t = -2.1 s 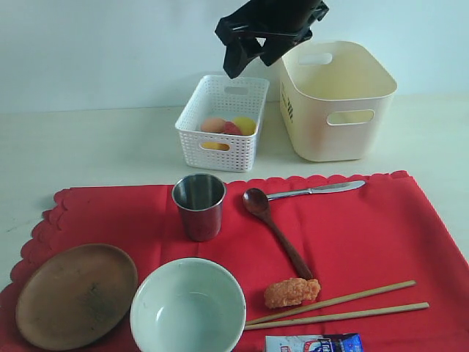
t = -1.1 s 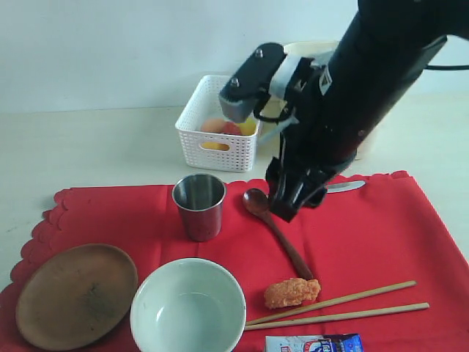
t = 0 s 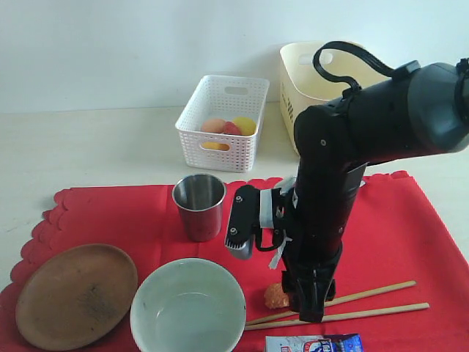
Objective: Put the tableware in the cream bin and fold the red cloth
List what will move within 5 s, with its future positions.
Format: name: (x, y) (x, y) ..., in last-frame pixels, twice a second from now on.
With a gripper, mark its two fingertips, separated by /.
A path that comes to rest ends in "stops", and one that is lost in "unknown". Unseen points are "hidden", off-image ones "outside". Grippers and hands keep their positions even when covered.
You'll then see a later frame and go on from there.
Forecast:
orange fried chicken piece: (292, 293) (290, 289) (274, 235) (240, 120) (224, 61) (230, 76) (227, 95) (219, 117) (212, 127) stops
brown egg: (214, 128) (214, 128) (214, 128) (214, 128) (214, 128) (214, 128) (214, 128) (217, 119) (227, 111) (235, 112) (242, 113)
robot's right gripper: (298, 310)/(298, 268) (297, 315)/(298, 284) (288, 273)/(291, 243) (224, 149)/(242, 126) (209, 73)/(233, 63) (221, 87)/(241, 84) (218, 113)/(237, 110) (213, 114)/(240, 110) (224, 93)/(251, 86) (281, 136)/(308, 123) (333, 153)/(361, 130)

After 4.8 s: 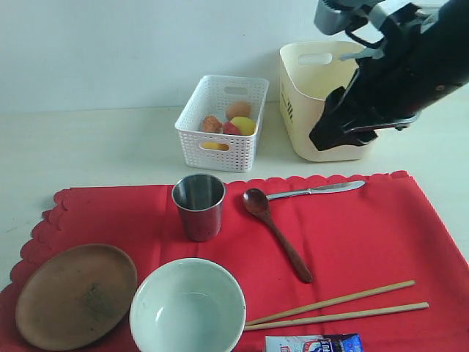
brown egg: (238, 111) (247, 116) (246, 116) (245, 116) (244, 116) (243, 115) (242, 114) (242, 114) (242, 114) hidden (242, 114)
blue and white carton: (314, 346) (314, 346) (314, 346) (314, 346) (314, 346) (314, 346) (314, 346) (315, 321) (318, 280) (281, 167) (249, 72)
robot's right gripper: (310, 142)/(339, 125) (337, 207)/(360, 179) (343, 332)/(340, 276) outside/(318, 325) outside/(314, 330) outside/(304, 347) outside outside/(307, 350) (307, 329)/(311, 276) (259, 203)/(282, 160) (223, 73)/(259, 58)

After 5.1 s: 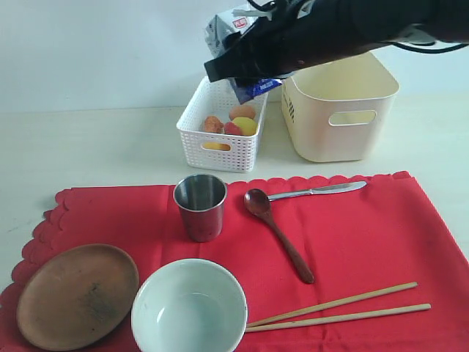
blue and white carton: (243, 55) (220, 72) (222, 98) (207, 122) stops
robot's right gripper: (213, 69)/(249, 56) (199, 81)/(229, 72) (204, 103)/(231, 97) (200, 94)/(236, 86) (197, 72)/(233, 65) (231, 56)/(267, 43) (270, 25)/(312, 8) (312, 70)/(356, 46) (235, 155)/(271, 143) (214, 185)/(250, 176) (205, 195)/(232, 188)

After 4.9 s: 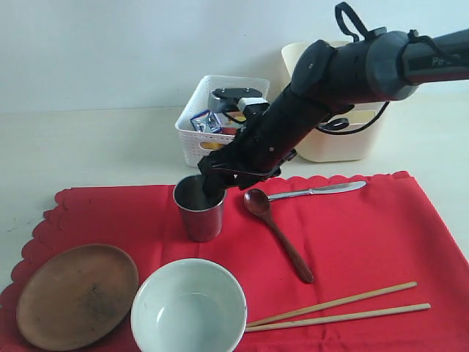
steel cup: (199, 207) (204, 188) (255, 99) (319, 41) (331, 52) (329, 94) (331, 112) (340, 115) stops
robot's right gripper: (205, 193)/(238, 185) (221, 183)/(223, 182) (234, 98)/(237, 97) (367, 15)/(370, 15) (347, 42)/(349, 42) (343, 83)/(345, 83) (337, 92)/(351, 90) (353, 57)/(375, 55) (353, 34)/(375, 34) (297, 116)/(313, 112) (273, 185)/(287, 176)

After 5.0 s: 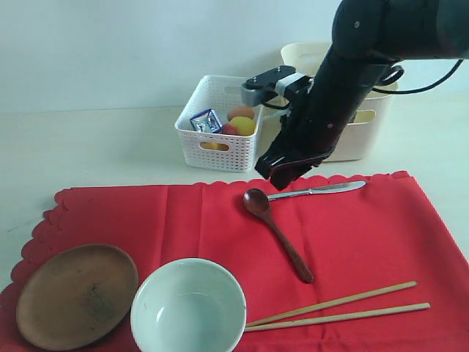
dark wooden spoon: (277, 232) (277, 214) (278, 174) (291, 127) (323, 70) (355, 13) (342, 36) (332, 57) hidden hidden hidden
robot's right gripper: (273, 185)/(287, 176) (263, 218)/(277, 208) (269, 221)/(275, 217) (268, 118)/(275, 114) (294, 21)/(302, 19) outside (336, 30)/(343, 28) (328, 55)/(334, 54) (329, 46)/(358, 40) (354, 28)/(388, 21) (364, 50)/(398, 38)

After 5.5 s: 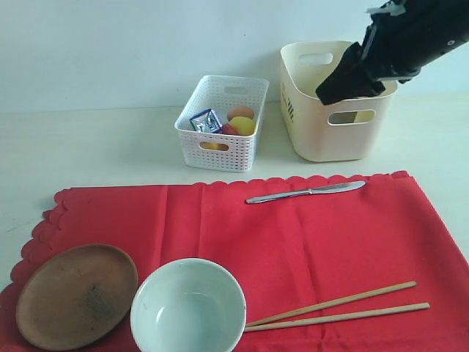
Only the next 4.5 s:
silver table knife: (306, 192) (306, 192) (306, 192) (306, 192) (308, 196) (315, 182) (311, 140) (306, 66) (330, 22) (340, 45)
robot's right gripper: (319, 94)/(340, 79) (298, 183)/(304, 160) (305, 191)/(304, 170) (302, 203)/(299, 182) (301, 202)/(300, 195) (306, 188)/(305, 183) (307, 148)/(306, 142) (281, 60)/(283, 53) outside (331, 40)/(336, 38)

